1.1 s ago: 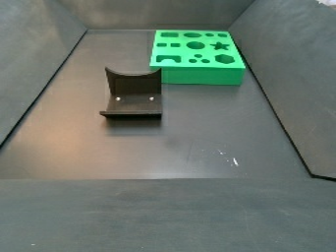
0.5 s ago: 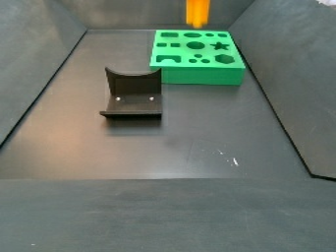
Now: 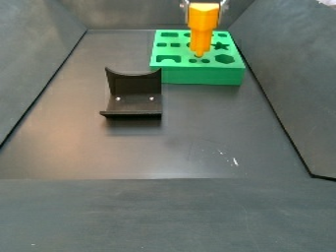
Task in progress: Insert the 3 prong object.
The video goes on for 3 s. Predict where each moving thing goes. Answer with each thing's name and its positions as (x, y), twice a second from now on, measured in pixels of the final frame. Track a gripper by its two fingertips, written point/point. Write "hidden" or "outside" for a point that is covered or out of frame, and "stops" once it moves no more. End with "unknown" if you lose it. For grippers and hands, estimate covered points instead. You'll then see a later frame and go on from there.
orange three-prong peg: (202, 27) (203, 31) (205, 34) (205, 37) (205, 40) (205, 43) (205, 44)
robot gripper: (186, 22)/(219, 23) (189, 24)/(219, 28) (192, 26)/(219, 34) (194, 29)/(218, 38) (194, 32)/(218, 42) (194, 35)/(218, 46) (194, 37)/(218, 48)

